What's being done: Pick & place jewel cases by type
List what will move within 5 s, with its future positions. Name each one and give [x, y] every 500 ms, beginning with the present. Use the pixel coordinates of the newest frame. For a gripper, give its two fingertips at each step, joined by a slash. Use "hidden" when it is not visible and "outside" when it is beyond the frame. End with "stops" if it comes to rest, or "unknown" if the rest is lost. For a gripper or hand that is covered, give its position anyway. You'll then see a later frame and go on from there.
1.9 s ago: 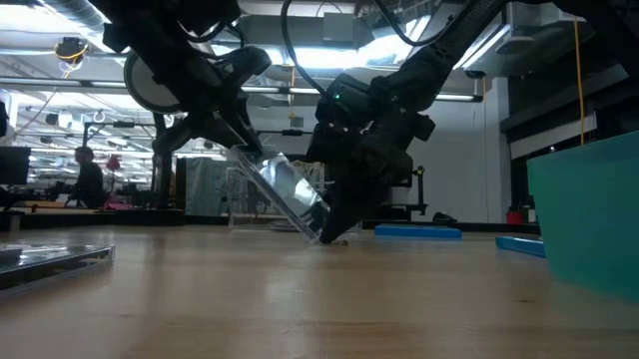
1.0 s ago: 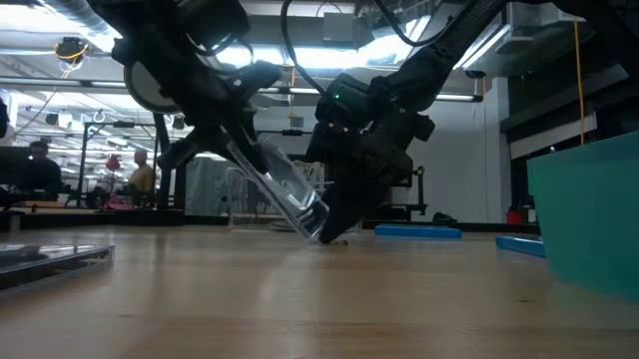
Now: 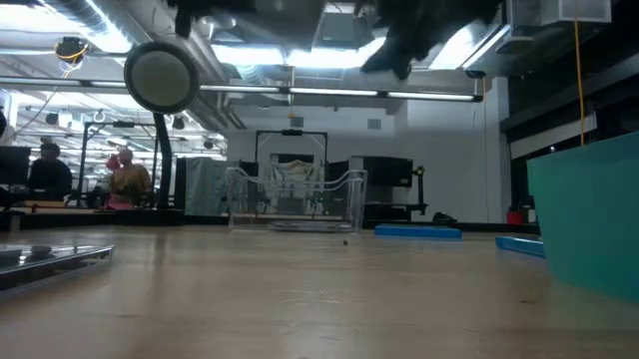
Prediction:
clear plastic jewel case: [270, 18] hidden hidden hidden hidden hidden [287, 48] [298, 103] [308, 148] [310, 164] [316, 179]
robot's left gripper: [254, 8]/[255, 7] outside outside outside outside outside [266, 5]/[267, 3] [286, 100]/[287, 100] [297, 148]/[298, 147] [301, 152]/[302, 151] [307, 174]/[308, 173]
robot's right gripper: [362, 72]/[362, 72] [382, 26]/[382, 27] [380, 18]/[380, 19] [381, 19]/[380, 19] [382, 21]/[382, 22] [382, 17]/[382, 17] outside [398, 2]/[397, 3] [399, 5]/[398, 6] [401, 17]/[399, 18] [403, 15]/[401, 17]

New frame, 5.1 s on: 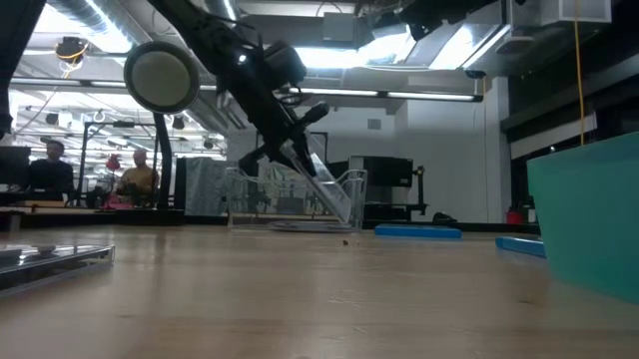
clear plastic jewel case: [318, 183] [319, 189] [320, 195] [310, 220] stops
clear plastic jewel case: [36, 264] [36, 264] [36, 264] [36, 264] [36, 264] [36, 264] [36, 264] [48, 265] [107, 262] [206, 244] [246, 237]
robot's left gripper: [311, 177]/[313, 175] [309, 180]/[317, 175] [289, 174]/[303, 167] [267, 132]/[280, 124] [281, 41]/[286, 30] [150, 60]/[150, 60] outside outside [69, 260]/[69, 260] [202, 244]/[202, 244] [246, 231]/[246, 231]
robot's right gripper: [403, 16]/[402, 17] [405, 17]/[403, 19] [405, 17]/[403, 18] [406, 15]/[404, 17] [405, 20]/[403, 21] [405, 54]/[403, 55] [387, 82]/[386, 82] [386, 76]/[385, 76] [388, 74]/[387, 75] [394, 77]/[393, 79] [396, 86]/[395, 87]

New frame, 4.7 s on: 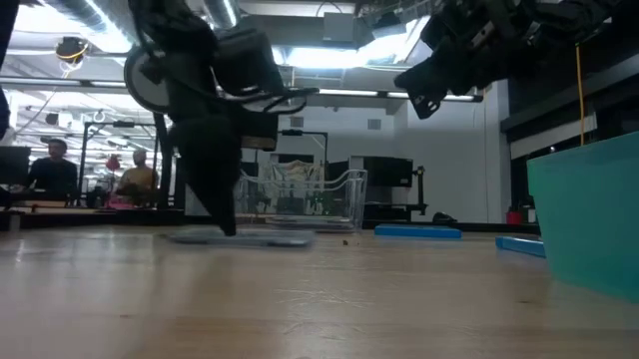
clear plastic jewel case: [240, 238] [249, 237] [258, 236] [260, 235] [260, 235] [260, 235] [277, 235] [282, 235] [283, 226] [291, 201] [301, 191]
robot's left gripper: [225, 239]/[225, 239] [264, 203]/[264, 203] [231, 125]/[232, 125] [191, 166]/[192, 165] [192, 184]/[209, 169] [184, 210]/[208, 195] [210, 237]/[234, 221] [221, 238]/[245, 220] [235, 212]/[256, 192] [249, 169]/[267, 145] [261, 155]/[277, 131]
robot's right gripper: [396, 84]/[396, 84] [398, 97]/[398, 97] [399, 135]/[399, 135] [396, 211]/[396, 211] [357, 233]/[357, 233] [342, 243]/[342, 243] stops

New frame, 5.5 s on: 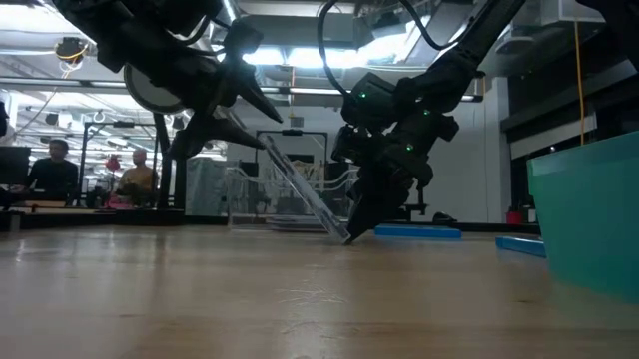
clear plastic jewel case: [304, 189] [309, 187] [315, 184] [307, 186] [295, 192] [290, 162] [281, 80] [274, 14] hidden hidden hidden
robot's left gripper: [266, 149]/[281, 125] [272, 141]/[286, 117] [287, 154]/[302, 130] [284, 166]/[300, 144] [265, 182]/[277, 170] [267, 165]/[270, 162] [271, 78]/[272, 75] outside outside outside outside
robot's right gripper: [343, 244]/[343, 244] [342, 243]/[342, 243] [342, 243]/[341, 243] [343, 243]/[342, 243] [343, 243]/[343, 243] [358, 223]/[358, 223] [373, 99]/[373, 99] [407, 28]/[406, 29] [411, 24]/[411, 25] stops

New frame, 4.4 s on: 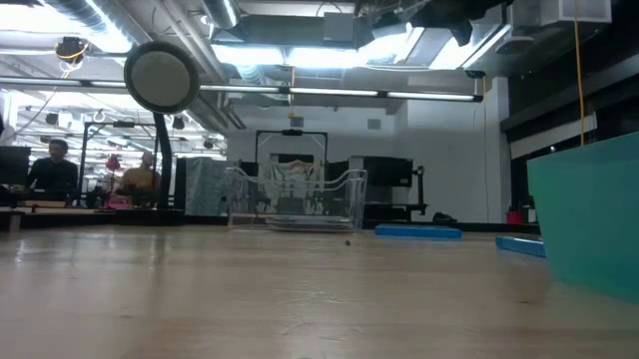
clear plastic jewel case: hidden hidden hidden hidden hidden hidden [294, 51] [309, 127] [313, 158] [315, 177] [322, 190]
robot's left gripper: outside outside outside outside outside outside [281, 43]/[283, 40] [297, 119]/[299, 117] [298, 164]/[300, 163] [304, 164]/[310, 157] [303, 158]/[315, 142]

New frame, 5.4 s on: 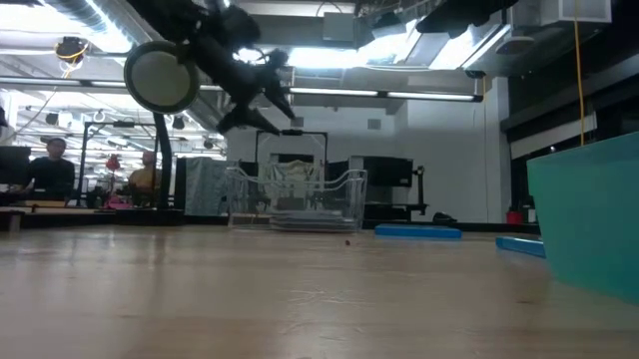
blue plastic disc case: [417, 231] [417, 231] [417, 231] [416, 232] [413, 234] [411, 238] [374, 243] [360, 244] stops
robot's left gripper: [282, 134]/[295, 120] [287, 88]/[299, 72] [293, 78]/[306, 60] [293, 77]/[306, 60] [294, 76]/[307, 59] [294, 77]/[305, 60] [276, 90]/[287, 73] [270, 83]/[280, 64] [267, 87]/[278, 69] [242, 118]/[258, 107] [241, 166]/[257, 159]
robot's right gripper: [418, 30]/[418, 30] [401, 87]/[401, 88] [396, 198]/[396, 198] [411, 230]/[411, 230] [405, 236]/[405, 236] [403, 241]/[403, 241] [361, 249]/[361, 249] [350, 193]/[350, 194] [376, 166]/[376, 166] [423, 191]/[423, 191] [423, 198]/[423, 199]

